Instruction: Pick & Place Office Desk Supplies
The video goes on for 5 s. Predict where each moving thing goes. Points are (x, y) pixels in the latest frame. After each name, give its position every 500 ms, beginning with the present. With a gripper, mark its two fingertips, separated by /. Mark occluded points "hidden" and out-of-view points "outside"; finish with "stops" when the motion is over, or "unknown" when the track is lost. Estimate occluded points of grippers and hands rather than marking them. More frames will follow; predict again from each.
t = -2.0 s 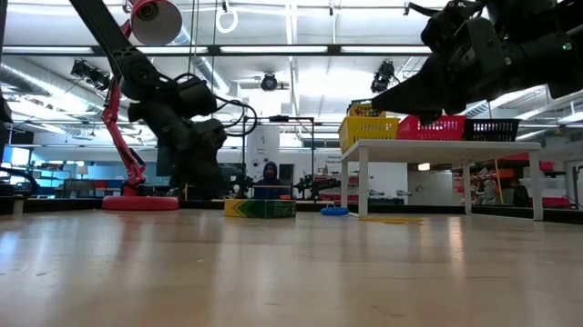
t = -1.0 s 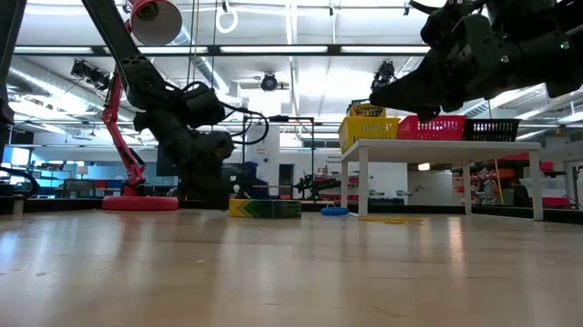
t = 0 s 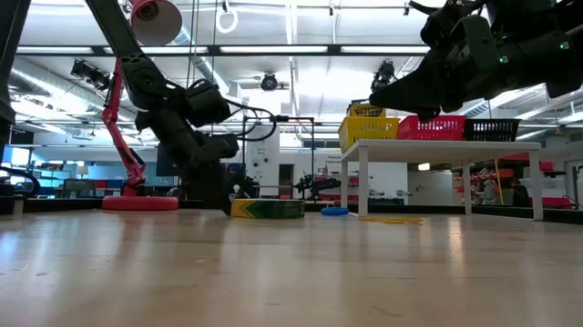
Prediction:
yellow and green Crayola crayon box: (267, 208) (265, 199) (264, 209) (264, 209) (267, 209) (265, 201) (261, 183) (263, 168) (273, 151) (286, 133) (294, 125)
robot's left gripper: (229, 212)/(229, 212) (235, 182)/(235, 182) (242, 161)/(242, 161) (245, 170)/(248, 167) (255, 203)/(258, 199) (257, 186)/(257, 186) (258, 159)/(258, 159) (262, 140)/(262, 140) (271, 117)/(271, 117) (281, 98)/(281, 98) (286, 88)/(286, 88)
robot's right gripper: (371, 99)/(371, 99) (371, 99)/(371, 99) (371, 99)/(371, 99) (371, 98)/(371, 98) (370, 95)/(370, 96) (371, 96)/(371, 97) (371, 98)/(371, 98) (371, 98)/(371, 98) (364, 112)/(364, 116) (312, 118)/(322, 135) (297, 109)/(307, 128)

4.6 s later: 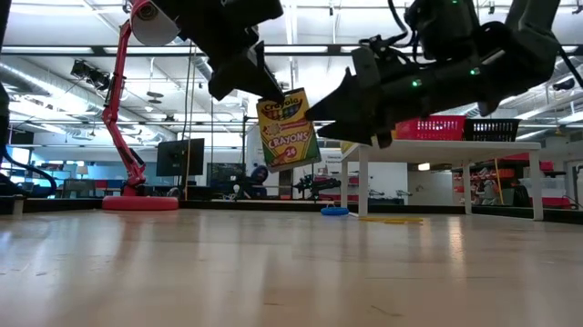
yellow and green Crayola crayon box: (289, 130) (296, 124) (298, 130) (298, 130) (292, 100) (291, 81) (291, 66) (285, 84) (284, 121) (286, 114) (300, 96)
robot's left gripper: (281, 97)/(281, 97) (288, 86)/(288, 86) (287, 78)/(288, 83) (236, 83)/(236, 79) (242, 77)/(236, 59) (263, 98)/(263, 78) (281, 84)/(280, 66) (277, 93)/(274, 84) (273, 130)/(271, 125) (274, 129)/(272, 124) (275, 111)/(275, 102)
robot's right gripper: (307, 115)/(319, 132) (292, 109)/(302, 127) (295, 115)/(299, 121) (297, 113)/(300, 118) (294, 78)/(296, 86) (295, 55)/(296, 64) (296, 42)/(296, 52) (305, 44)/(310, 64) (307, 60)/(313, 80) (287, 89)/(291, 100) (294, 66)/(296, 73)

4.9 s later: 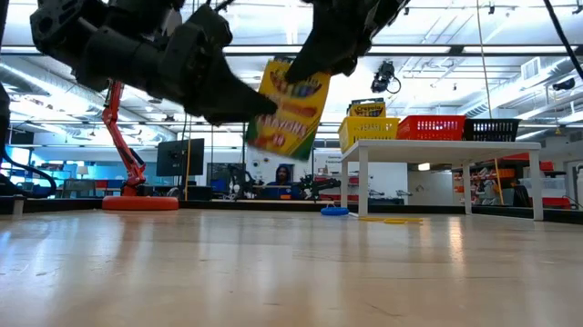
yellow and green Crayola crayon box: (288, 109) (348, 44) (373, 83) (371, 97) (369, 109) (368, 114) (368, 119) stops
thin yellow scissors: (392, 220) (392, 220) (392, 220) (392, 220) (392, 220) (392, 220) (392, 220) (392, 220) (390, 220) (391, 212) (414, 122)
robot's left gripper: (276, 119)/(276, 113) (262, 118)/(259, 111) (259, 89)/(256, 82) (241, 93)/(239, 88) (240, 95)/(238, 90) (241, 114)/(240, 110) (212, 118)/(212, 118) (211, 127)/(211, 127) stops
robot's right gripper: (288, 81)/(290, 87) (345, 24)/(345, 30) (371, 62)/(370, 63) (368, 88)/(366, 88) (367, 96)/(365, 94) (368, 76)/(368, 71) (387, 93)/(387, 93) (398, 171)/(403, 174) (395, 219)/(409, 219) (404, 219)/(405, 219) (415, 116)/(415, 116)

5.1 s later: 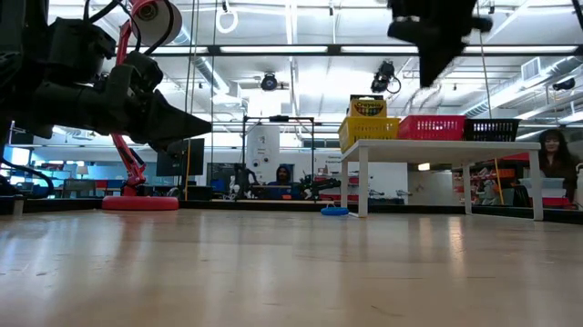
robot's left gripper: (211, 129)/(211, 128) (211, 129)/(211, 128) (211, 129)/(211, 128) (211, 129)/(211, 128) (211, 129)/(211, 128) (220, 106)/(220, 105) (269, 149)/(269, 149) (218, 129)/(218, 129) (208, 157)/(208, 157) stops
robot's right gripper: (423, 94)/(424, 94) (424, 61)/(424, 61) (430, 103)/(430, 103) (422, 106)/(431, 103) (404, 73)/(404, 73) (395, 99)/(395, 100) (399, 108)/(399, 108) (338, 81)/(339, 81) (285, 134)/(286, 134) (294, 187)/(294, 187) (317, 200)/(317, 200)

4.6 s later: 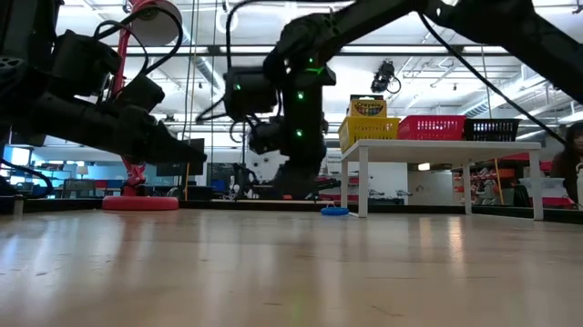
robot's left gripper: (205, 160)/(205, 159) (205, 160)/(205, 160) (205, 160)/(205, 160) (204, 163)/(204, 163) (203, 163)/(203, 163) (203, 163)/(203, 163) (203, 163)/(203, 163) (203, 163)/(203, 163) (202, 167)/(202, 166) (219, 152)/(219, 152) (234, 137)/(234, 137)
robot's right gripper: (303, 189)/(304, 188) (320, 205)/(320, 205) (324, 215)/(324, 214) (318, 211)/(320, 208) (322, 216)/(327, 210) (321, 210)/(322, 209) (319, 208)/(325, 201) stops

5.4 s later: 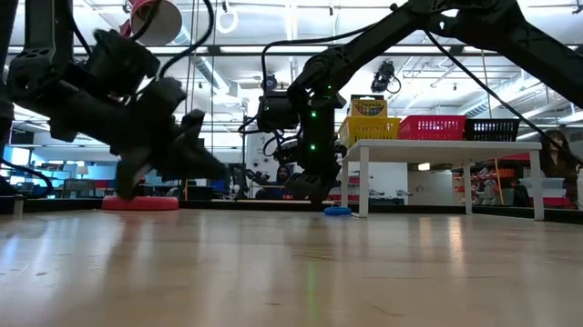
robot's left gripper: (229, 170)/(229, 170) (224, 180)/(224, 181) (263, 141)/(263, 141) (258, 131)/(259, 131) (212, 124)/(212, 124) (212, 122)/(212, 121) stops
robot's right gripper: (316, 208)/(323, 199) (316, 208)/(322, 199) (328, 206)/(329, 204) (322, 209)/(328, 202) (317, 213)/(327, 206) (310, 208)/(324, 203) (302, 206)/(317, 202) (312, 205)/(314, 204) (331, 206)/(331, 206) (331, 208)/(331, 208) (316, 212)/(316, 212)

